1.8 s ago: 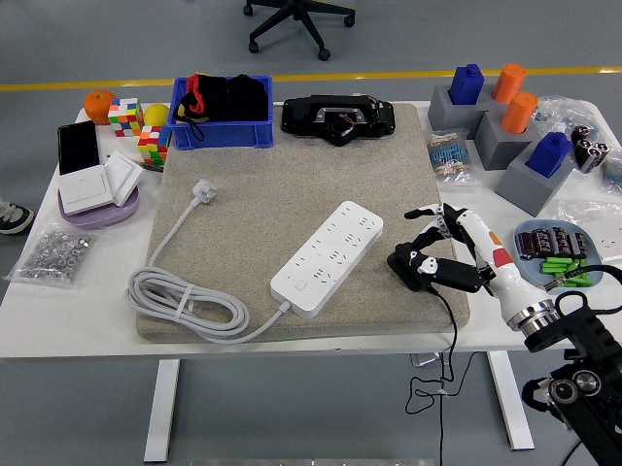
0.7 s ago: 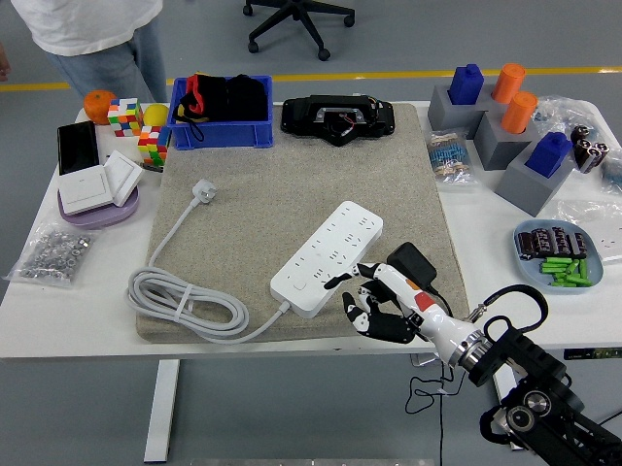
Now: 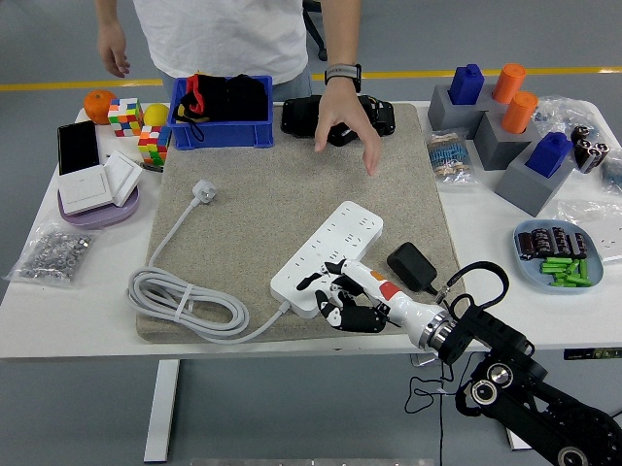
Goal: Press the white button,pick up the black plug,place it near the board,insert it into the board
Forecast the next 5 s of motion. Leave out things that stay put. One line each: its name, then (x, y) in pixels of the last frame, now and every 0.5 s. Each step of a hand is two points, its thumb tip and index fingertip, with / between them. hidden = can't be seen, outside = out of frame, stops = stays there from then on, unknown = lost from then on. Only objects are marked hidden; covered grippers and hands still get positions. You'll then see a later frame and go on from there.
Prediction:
robot hand: (318, 291)/(297, 288) (300, 270)/(280, 268) (309, 274)/(290, 272) (315, 277)/(297, 276) (313, 279)/(295, 280) (315, 282)/(296, 283) (313, 287)/(294, 286) (318, 287)/(296, 286) (321, 286)/(299, 285) (315, 276)/(294, 274) (340, 260)/(321, 257)
human hand on the left: (127, 72)/(123, 77) (204, 29)/(203, 38) outside outside outside outside outside outside outside outside outside
human hand on the right: (318, 149)/(370, 174) (330, 213)/(387, 243) stops

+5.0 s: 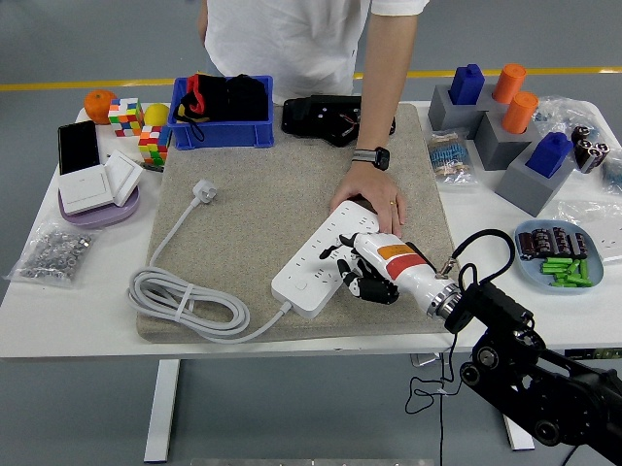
black plug adapter: (411, 266) (411, 266) (411, 266) (411, 266) (411, 266) (411, 266) (411, 266) (412, 266) (412, 265) (411, 257) (406, 249)
robot hand: (340, 260)/(321, 257) (340, 272)/(332, 235) (359, 276)/(362, 221) (391, 273)/(402, 220) (393, 277)/(408, 227) (395, 283)/(408, 234) (395, 285)/(407, 239) (402, 281)/(409, 240) (403, 278)/(409, 239) (406, 271)/(414, 237) (402, 263)/(410, 233)
human hand on the left: outside outside outside outside outside outside outside (206, 44)/(207, 55) (219, 97)/(223, 119) (274, 219)/(279, 244) (288, 249)/(295, 275)
human hand on the right: (331, 211)/(388, 243) (331, 211)/(388, 243) (331, 211)/(388, 243) (331, 211)/(388, 243) (331, 211)/(388, 243) (331, 211)/(388, 243) (331, 211)/(388, 243) (332, 209)/(385, 233) (340, 194)/(393, 214) (361, 105)/(385, 111) (355, 99)/(381, 100)

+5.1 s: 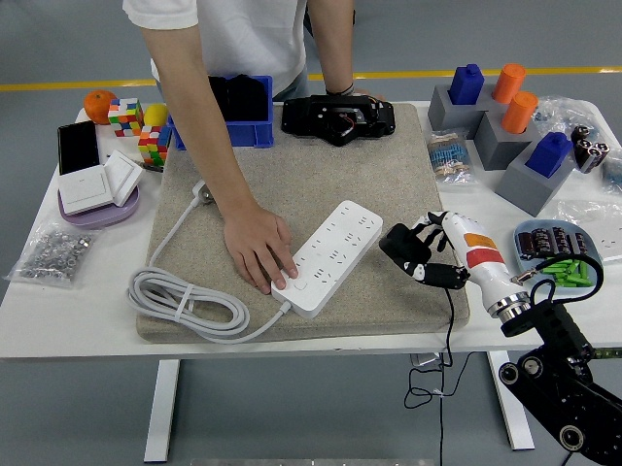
black plug adapter: (404, 248) (379, 236) (369, 238) (362, 232) (361, 230) (363, 231) (363, 237) stops
robot hand: (400, 262)/(409, 232) (376, 253)/(385, 220) (366, 253)/(374, 222) (359, 246)/(366, 216) (358, 244)/(365, 215) (358, 244)/(367, 215) (359, 250)/(366, 220) (362, 249)/(370, 220) (363, 250)/(370, 221) (360, 250)/(362, 217) (361, 252)/(361, 217)

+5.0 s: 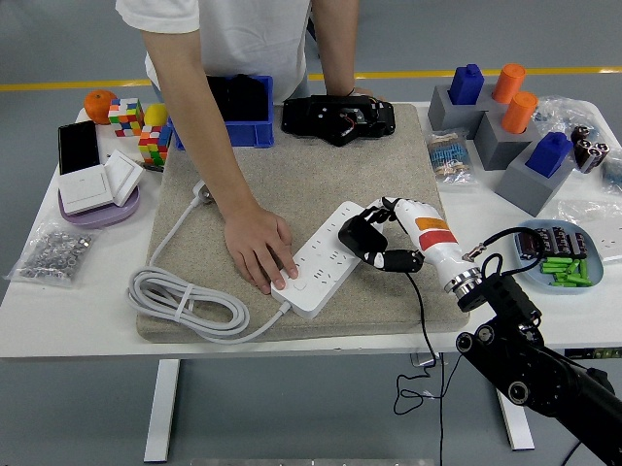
robot hand: (361, 252)/(361, 217) (363, 251)/(362, 216) (366, 251)/(364, 215) (367, 253)/(365, 217) (363, 255)/(363, 215) (363, 254)/(363, 208) (362, 252)/(363, 202) (369, 252)/(372, 199) (364, 268)/(372, 217) (358, 275)/(365, 226) (355, 274)/(363, 226)

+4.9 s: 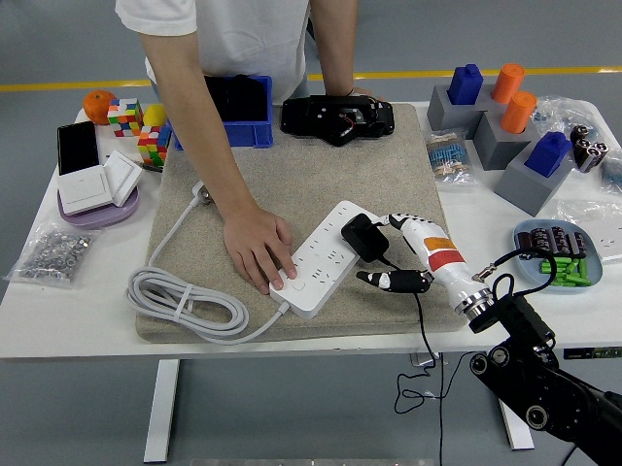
black plug adapter: (365, 238) (361, 238) (360, 236) (354, 235) (344, 238) stops
robot hand: (357, 275)/(364, 226) (347, 273)/(357, 223) (347, 273)/(357, 222) (342, 278)/(349, 225) (335, 285)/(339, 232) (347, 255)/(345, 203) (403, 228)/(412, 177) (503, 222)/(530, 178) (565, 223)/(604, 183) (583, 224)/(620, 186) (602, 220)/(620, 183)
human hand on the left: (289, 249)/(294, 277) (306, 237)/(296, 277) (309, 236)/(296, 277) (304, 236)/(291, 277) (298, 238)/(284, 279) (301, 237)/(286, 278) (300, 238)/(287, 278) (296, 233)/(285, 274) outside (64, 7)/(52, 4) outside
human hand on the right: (352, 103)/(381, 103) (360, 96)/(378, 91) (392, 90)/(407, 90) (331, 156)/(354, 181) (308, 175)/(332, 207) (311, 172)/(335, 205) (313, 170)/(336, 205) (315, 167)/(336, 205) (319, 163)/(336, 198) outside outside

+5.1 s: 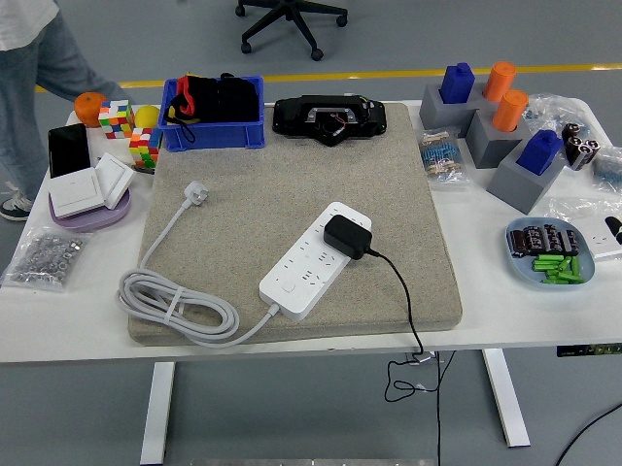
robot hand: (606, 218)/(620, 182) (615, 216)/(620, 179) (617, 212)/(620, 175) (611, 212)/(620, 175) (605, 208)/(620, 171) (603, 212)/(620, 175) (603, 211)/(620, 174) (601, 213)/(620, 176) (609, 204)/(620, 167) (610, 197)/(620, 160) (605, 194)/(620, 157)

